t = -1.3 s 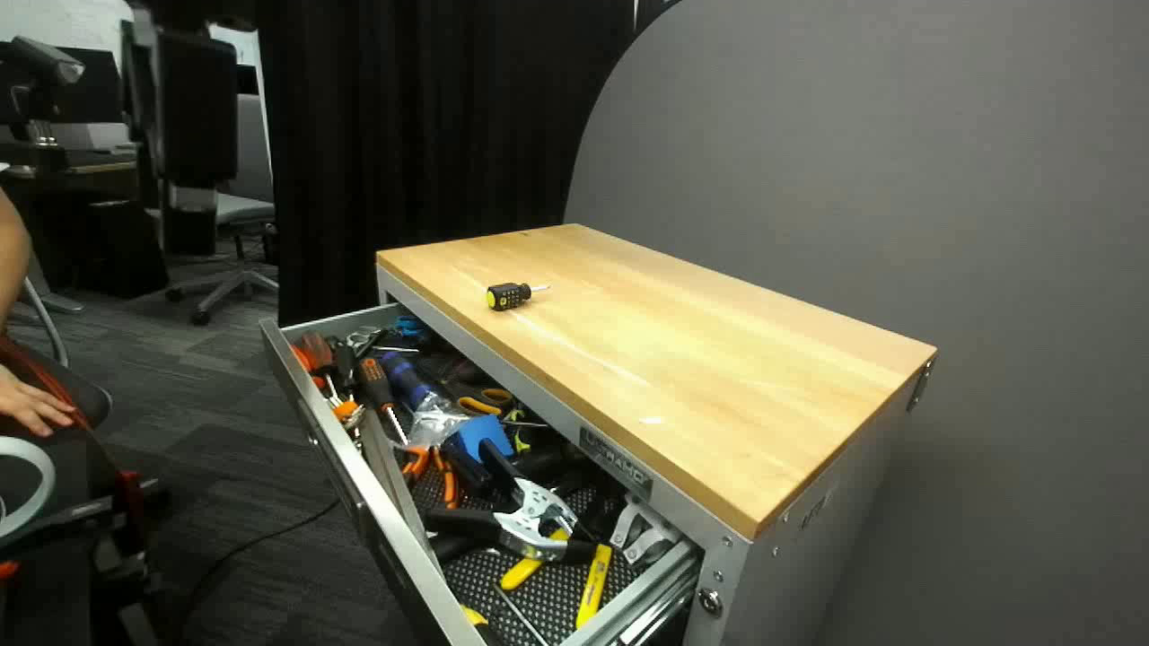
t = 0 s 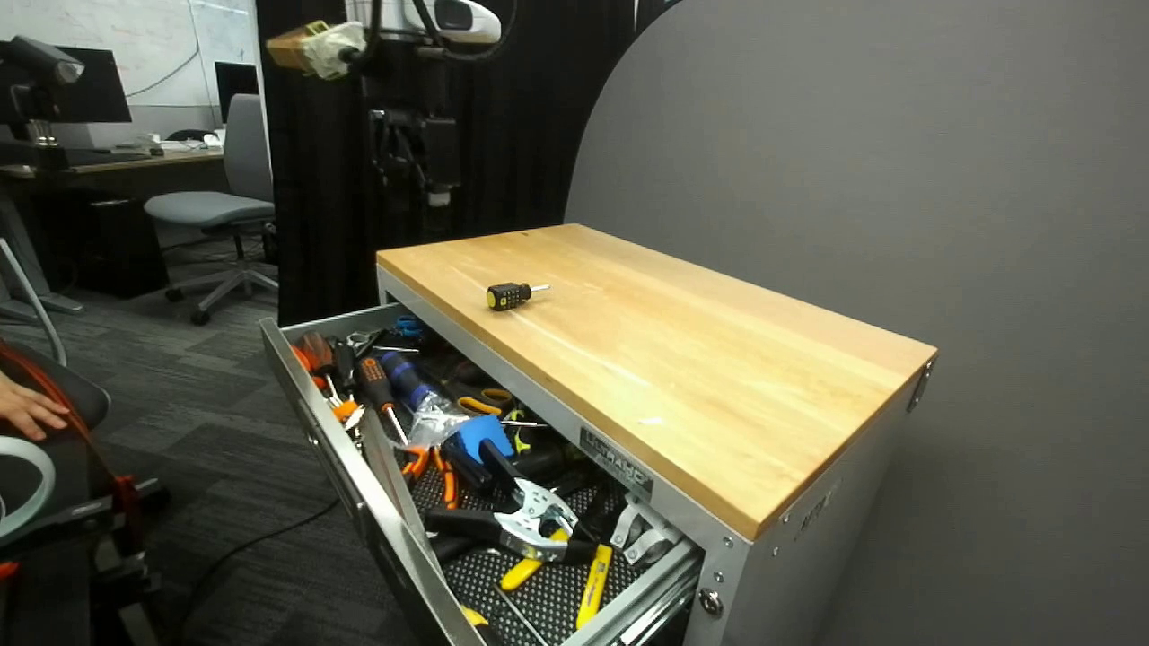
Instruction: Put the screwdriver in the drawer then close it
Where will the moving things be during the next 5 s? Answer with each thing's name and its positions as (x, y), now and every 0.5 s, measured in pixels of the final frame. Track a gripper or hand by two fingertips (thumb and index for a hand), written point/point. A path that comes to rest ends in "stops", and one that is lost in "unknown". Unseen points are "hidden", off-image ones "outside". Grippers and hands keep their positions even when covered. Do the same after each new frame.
stubby black and yellow screwdriver: (513, 294) (513, 294) (513, 294) (494, 306) (462, 325) (412, 404) (412, 425) hidden hidden hidden hidden
metal tool drawer with black front: (470, 477) (470, 477) (470, 477) (470, 477) (470, 477) (470, 477) (470, 477) (470, 477) (470, 477) (479, 476) (496, 474)
gripper: (440, 228)/(405, 212) (516, 275)/(482, 258) (538, 305)/(512, 289) (514, 313)/(501, 301) (474, 339)/(460, 326) (423, 371)/(403, 352) (370, 419)/(331, 374) (303, 496)/(277, 454) (301, 520)/(298, 512) (337, 512)/(337, 510) (398, 477)/(398, 476)

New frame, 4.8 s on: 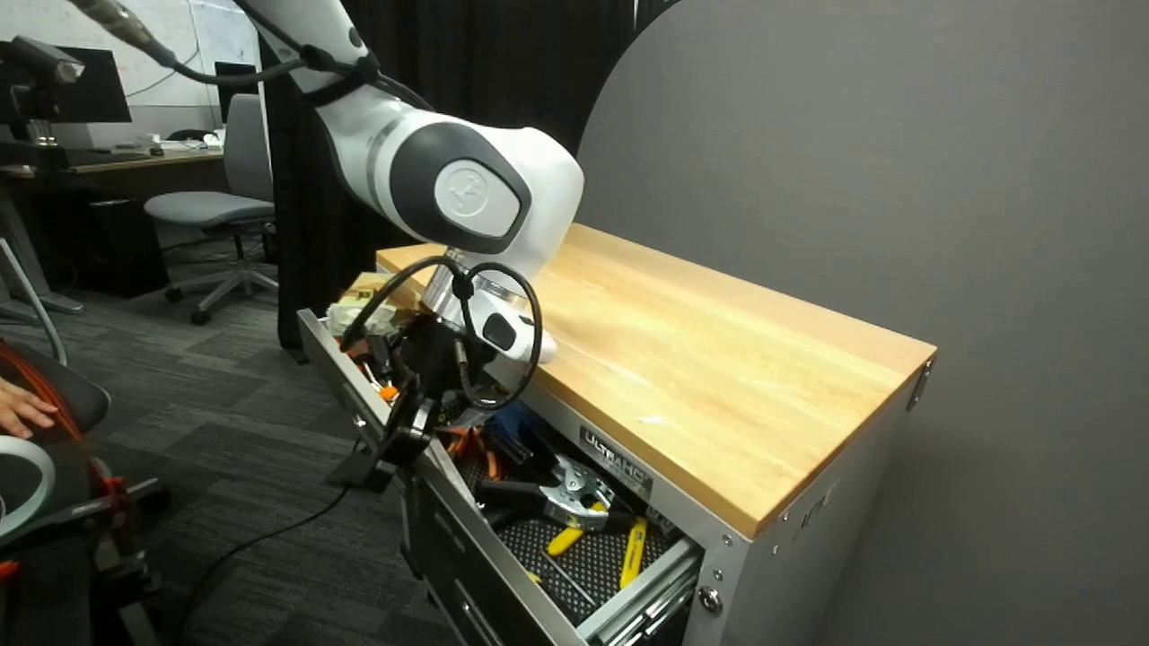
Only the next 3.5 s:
metal tool drawer with black front: (488, 476) (507, 472) (518, 468) (523, 465) (526, 462) stops
human hand: (57, 407)/(54, 424) (51, 409)/(47, 425) (47, 409)/(44, 425) (45, 409)/(41, 425) (40, 409)/(37, 425) (34, 409)/(30, 425) stops
gripper: (373, 489)/(373, 488) (432, 464)/(432, 463) (464, 452)/(464, 451) (465, 450)/(465, 449) (459, 459)/(465, 433) (456, 459)/(461, 413) (469, 438)/(465, 396) (461, 291)/(429, 264)

